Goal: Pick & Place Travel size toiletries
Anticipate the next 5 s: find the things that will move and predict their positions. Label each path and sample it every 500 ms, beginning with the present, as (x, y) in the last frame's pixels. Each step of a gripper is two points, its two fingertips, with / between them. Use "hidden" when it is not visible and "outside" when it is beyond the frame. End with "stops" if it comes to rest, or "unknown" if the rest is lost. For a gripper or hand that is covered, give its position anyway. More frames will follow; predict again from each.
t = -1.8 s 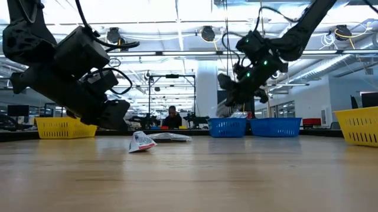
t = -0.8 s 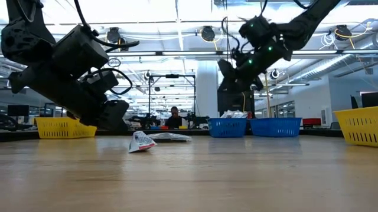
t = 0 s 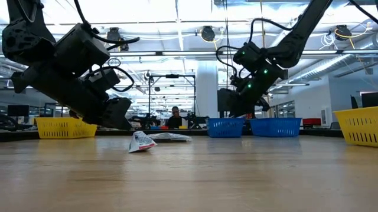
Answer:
white toothpaste tube: (141, 142) (141, 142) (141, 142) (141, 142) (146, 146) (150, 146) (153, 145) (174, 128) (195, 104) (200, 96) (208, 116)
robot's left gripper: (123, 126)/(131, 128) (123, 127)/(132, 129) (127, 128)/(134, 130) (143, 130)/(146, 130) (141, 131)/(120, 132) (136, 137)/(114, 140) (152, 154)/(136, 158) (175, 139)/(173, 139) (200, 105)/(199, 101) (207, 97)/(206, 91) (200, 90)/(192, 64)
robot's right gripper: (232, 118)/(232, 118) (223, 85)/(223, 85) (206, 94)/(206, 94) (191, 110)/(192, 110) (186, 118)/(188, 116) (187, 119)/(189, 118) (215, 131)/(211, 131) (225, 106)/(216, 111) (221, 114)/(208, 95) (207, 93)/(204, 87) (216, 108)/(215, 107)

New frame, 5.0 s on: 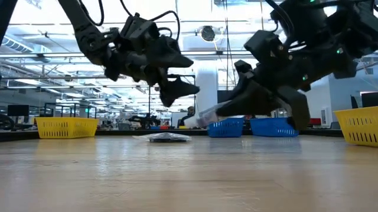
white toothpaste tube: (208, 116) (244, 112) (273, 108) hidden hidden hidden hidden hidden hidden hidden hidden
black item in clear wrapper: (165, 137) (165, 137) (165, 137) (165, 137) (165, 137) (165, 137) (166, 137) (166, 137) (184, 134) (196, 127) (213, 106)
robot's left gripper: (200, 90)/(192, 64) (173, 117)/(177, 113) (157, 117)/(165, 117) (157, 118)/(164, 117) (159, 114)/(167, 115) (155, 126)/(160, 125) (138, 130)/(139, 132) (154, 138)/(154, 138) (179, 144)/(179, 144) (187, 142)/(187, 142) (156, 111)/(157, 111)
robot's right gripper: (216, 108)/(215, 107) (257, 79)/(257, 79) (277, 106)/(277, 106) (273, 119)/(277, 118) (253, 92)/(259, 91) (237, 86)/(236, 88) (225, 102)/(223, 105) (220, 125)/(220, 125) (220, 138)/(211, 122) (214, 134)/(209, 125) (218, 90)/(219, 89)

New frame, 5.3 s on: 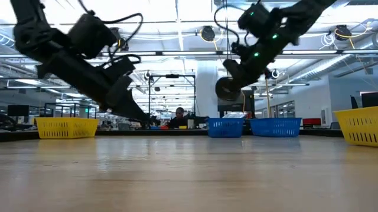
black item in clear wrapper: (228, 90) (227, 100) (227, 110) (226, 113) stops
robot's left gripper: (148, 119)/(148, 119) (143, 118)/(144, 118) (141, 118)/(141, 118) (143, 114)/(143, 114) (160, 65)/(161, 65) (131, 60)/(131, 60) (110, 77)/(110, 77) (96, 62)/(96, 62) (91, 61)/(91, 61) (93, 29)/(92, 27) (93, 30)/(92, 28)
robot's right gripper: (231, 89)/(232, 89) (228, 106)/(230, 107) (227, 94)/(237, 96) (230, 113)/(231, 113) (230, 91)/(231, 91) (258, 71)/(258, 71) (262, 74)/(262, 74) (263, 77)/(263, 77) (266, 81)/(266, 81) (266, 81)/(266, 81) (280, 74)/(280, 75)

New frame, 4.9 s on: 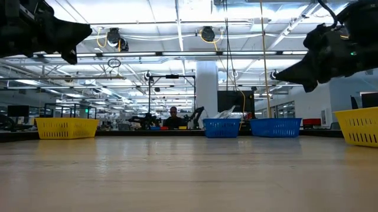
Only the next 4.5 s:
robot's left gripper: (93, 30)/(92, 28) (93, 30)/(92, 28) (93, 31)/(92, 29) (94, 31)/(92, 29) (94, 32)/(92, 30) (89, 53)/(88, 51) stops
robot's right gripper: (276, 76)/(276, 76) (290, 75)/(290, 75) (304, 57)/(304, 57) stops

